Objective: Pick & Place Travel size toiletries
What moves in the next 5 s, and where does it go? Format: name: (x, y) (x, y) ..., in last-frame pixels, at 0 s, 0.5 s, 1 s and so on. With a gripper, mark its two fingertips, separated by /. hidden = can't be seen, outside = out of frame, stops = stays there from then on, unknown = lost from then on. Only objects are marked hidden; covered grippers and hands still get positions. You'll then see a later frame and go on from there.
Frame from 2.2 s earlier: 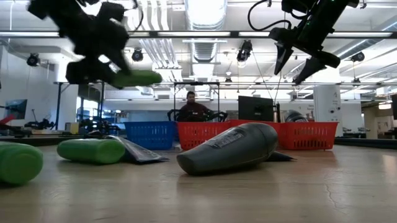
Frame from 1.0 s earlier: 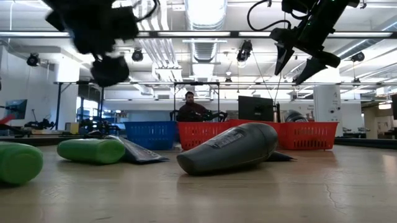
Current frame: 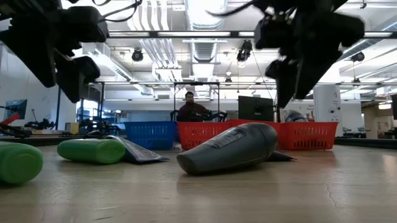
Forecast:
green bottle: (91, 151) (91, 151) (91, 151) (91, 151) (91, 151) (91, 151) (90, 151) (87, 151) (85, 151) (86, 152) (76, 152)
dark squeeze tube: (264, 154) (264, 154) (263, 154) (255, 118) (252, 101) hidden hidden hidden hidden hidden hidden
dark squeeze tube: (133, 151) (133, 151) (133, 151) (133, 151) (133, 151) (133, 151) (133, 151) (133, 151) (133, 152) (143, 134) (190, 72)
grey tapered bottle: (230, 149) (222, 150) (208, 151) (202, 151) stops
robot's left gripper: (75, 101)/(53, 87) (71, 81)/(47, 67) (67, 72)/(45, 60) (68, 74)/(46, 64) (77, 74)/(60, 67) (79, 74)/(64, 68) (76, 75)/(55, 67) (112, 98)/(92, 95) (128, 140)/(108, 144) (130, 142)/(117, 143) (177, 83)/(175, 83)
robot's right gripper: (299, 98)/(282, 106) (267, 132)/(249, 131) (245, 159)/(227, 152) (238, 138)/(236, 138) (243, 96)/(247, 97) (241, 120)/(250, 122) (237, 92)/(244, 99) (262, 85)/(266, 93) (287, 91)/(287, 98) (277, 82)/(281, 97) (223, 42)/(231, 69)

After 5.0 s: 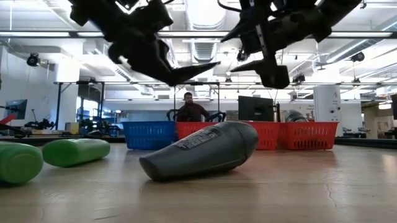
green bottle: (76, 152) (76, 152) (76, 152) (76, 152) (76, 152) (76, 152) (77, 152) (80, 151) (82, 149) (92, 143) (130, 119)
dark squeeze tube: (190, 72) (202, 70) (203, 69) (226, 82) (249, 98) (247, 110) hidden hidden hidden hidden hidden
robot's left gripper: (177, 83)/(175, 83) (192, 77)/(192, 78) (193, 77)/(193, 78) (170, 93)/(168, 94) (132, 109)/(135, 106) (105, 115)/(109, 109) (97, 109)/(63, 112) (105, 127)/(69, 134) (103, 152)/(65, 158) (96, 146)/(79, 145) (152, 94)/(158, 88)
robot's right gripper: (223, 42)/(231, 69) (216, 47)/(225, 71) (216, 56)/(218, 62) (241, 83)/(241, 83) (255, 93)/(255, 93) (246, 113)/(250, 112) (248, 90)/(259, 91) (258, 89)/(269, 90) (262, 94)/(273, 94) (262, 88)/(274, 90) (266, 74)/(284, 80)

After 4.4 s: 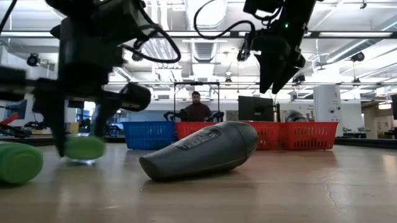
green bottle: (84, 148) (123, 124) (146, 110) hidden hidden hidden hidden hidden hidden hidden hidden
green bottle: (15, 163) (15, 163) (15, 163) (15, 163) (15, 163) (37, 155) (91, 135) (145, 114) hidden hidden hidden
robot's left gripper: (91, 154)/(69, 155) (156, 88)/(161, 81) (145, 120)/(156, 114) (148, 79)/(148, 64) (40, 85)/outside (30, 153)/outside (67, 144)/(51, 143) (145, 105)/(156, 97) (143, 105)/(152, 97) (107, 80)/(109, 71) (103, 82)/(103, 74)
robot's right gripper: (263, 93)/(273, 94) (264, 69)/(280, 76) (265, 82)/(283, 86) (265, 80)/(281, 85) (265, 81)/(281, 85) (268, 82)/(283, 87) (270, 84)/(285, 87) (268, 83)/(284, 86) (268, 68)/(258, 79) (294, 79)/(238, 88) (238, 130)/(192, 136)

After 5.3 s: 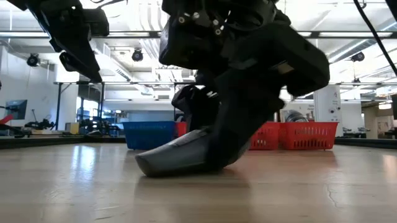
grey tapered bottle: (196, 151) (269, 98) (298, 106) (293, 123) (292, 126) stops
robot's left gripper: (99, 81)/(97, 72) (102, 71)/(102, 62) (114, 63)/(116, 56) (114, 63)/(116, 56) (114, 61)/(116, 54) (141, 53)/(141, 44) (132, 40)/(135, 38) (90, 24)/(92, 23) (61, 44)/(64, 44) (65, 64)/(68, 64) (27, 67)/(32, 68)
robot's right gripper: (223, 176)/(196, 171) (255, 93)/(255, 97) (285, 114)/(302, 117) (277, 105)/(294, 108) (266, 80)/(278, 83) (225, 46)/(229, 55) (235, 47)/(238, 49) (242, 54)/(243, 55) (243, 56)/(245, 57) (244, 56)/(248, 58) (243, 56)/(249, 58)

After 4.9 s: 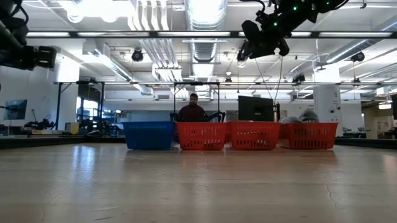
robot's left gripper: (27, 67)/(32, 68) (53, 88)/(58, 89) (61, 80)/(66, 81) stops
robot's right gripper: (243, 56)/(249, 58) (242, 56)/(250, 59) (242, 56)/(250, 59) (241, 55)/(251, 59) (270, 20)/(278, 27) (320, 8)/(332, 13) (332, 58)/(351, 62) (329, 83)/(345, 83) stops

